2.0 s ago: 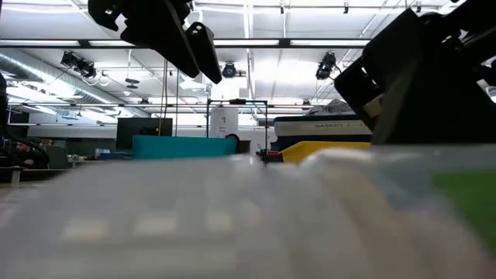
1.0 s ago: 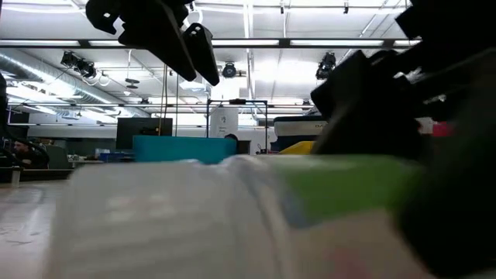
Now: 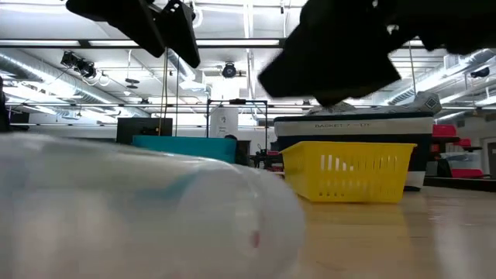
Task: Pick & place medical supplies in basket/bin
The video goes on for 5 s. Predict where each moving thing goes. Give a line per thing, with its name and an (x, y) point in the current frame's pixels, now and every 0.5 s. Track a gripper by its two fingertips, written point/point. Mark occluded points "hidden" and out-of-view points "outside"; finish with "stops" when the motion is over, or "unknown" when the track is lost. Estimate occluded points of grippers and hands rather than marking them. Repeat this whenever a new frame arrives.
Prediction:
translucent pill bottle with green label: (128, 226) (173, 229) (198, 231) (167, 231) (228, 229) (214, 228) (194, 229) (187, 229) (178, 229) (187, 229) (188, 230)
robot's left gripper: (197, 63)/(162, 53) (196, 60)/(161, 50) (195, 60)/(160, 49) (195, 60)/(160, 48) (194, 60)/(158, 47) (192, 52)/(126, 24) (199, 65)/(92, 25) (211, 54)/outside (230, 147)/(56, 88) (229, 90)/outside (287, 124)/outside
robot's right gripper: outside/(262, 85) (316, 126)/(249, 155) (333, 108)/(255, 150) (363, 157)/(249, 169) (317, 147)/(215, 152) (254, 188)/(240, 170) outside outside (365, 21)/(356, 29) (336, 43)/(331, 52) (342, 33)/(336, 47)

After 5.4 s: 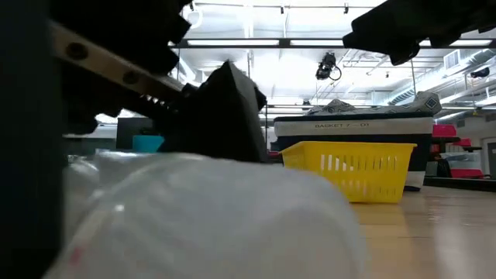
translucent pill bottle with green label: (190, 231) (376, 229) (437, 226) (437, 225) (426, 226) (438, 225) (408, 209) (430, 205) (467, 204) (479, 207) (490, 214)
robot's left gripper: (271, 221)/(23, 254) (251, 241)/(194, 270) (290, 223)/(266, 237) (341, 101)/(288, 123) outside (463, 79)/(463, 79) (294, 233)/(294, 233) (303, 132)/(302, 132) (323, 126)/(310, 128) (353, 102)/(331, 91) (349, 105)/(327, 93)
robot's right gripper: (351, 27)/(342, 42) (353, 25)/(343, 38) (352, 26)/(343, 38) (355, 25)/(344, 38) (355, 25)/(344, 38) (355, 27)/(344, 39) (355, 28)/(344, 40) (373, 22)/(356, 40) outside/(436, 143) outside/(468, 155) outside

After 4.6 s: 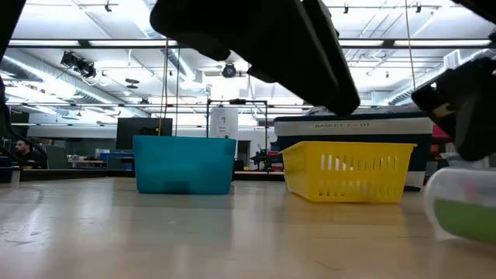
translucent pill bottle with green label: (481, 208) (492, 215) (449, 221) (406, 227) (325, 231) (192, 230) (144, 227) (151, 210) (77, 187) (41, 187) (33, 189)
robot's left gripper: (350, 104)/(326, 92) (349, 105)/(328, 93) (323, 129)/(298, 120) (264, 159)/(222, 152) (277, 158)/(243, 154) (222, 116)/(196, 114) (159, 55)/(101, 35) (145, 44)/(75, 14) (128, 128)/(83, 128) (116, 157)/(28, 171) (89, 147)/outside
robot's right gripper: outside/(470, 157) outside outside outside outside outside (466, 201)/(466, 201) (205, 230)/(205, 230) (242, 187)/(242, 187) (328, 141)/(310, 132) (336, 151)/(310, 137)

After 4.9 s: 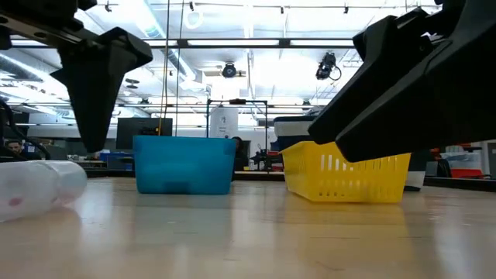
translucent pill bottle with green label: (33, 189) (28, 189) (17, 190) (68, 143) (134, 70) hidden hidden (259, 28) (218, 89) (192, 132) (188, 143)
robot's left gripper: (98, 148)/outside (92, 149)/outside (52, 205)/outside (69, 196)/(11, 213) (188, 76)/(153, 73) outside outside (273, 25)/(275, 13) (218, 101)/(221, 97) (204, 130)/(207, 128) (198, 144)/(200, 140)
robot's right gripper: (337, 151)/(309, 137) (338, 152)/(311, 138) (340, 157)/(313, 141) (342, 160)/(314, 144) outside outside outside outside (440, 11)/(415, 25) (435, 16)/(412, 28) (430, 19)/(408, 31)

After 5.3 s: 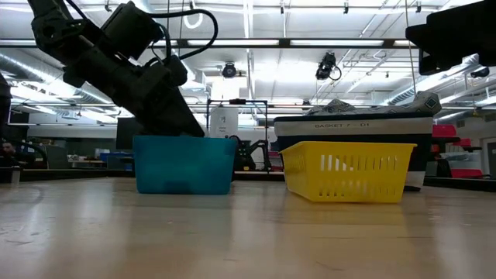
robot's left gripper: (202, 141)/(203, 136) (215, 122)/(212, 108) (224, 69)/(217, 43) (208, 47)/(199, 23) (180, 28)/(164, 6) (145, 52)/(130, 30) (141, 65)/(130, 45) (142, 71)/(131, 52) stops
robot's right gripper: (430, 19)/(408, 31) (430, 17)/(408, 29) (423, 6)/(404, 23) outside outside outside (434, 33)/(418, 43) (428, 49)/(411, 59) (411, 60)/(399, 68) stops

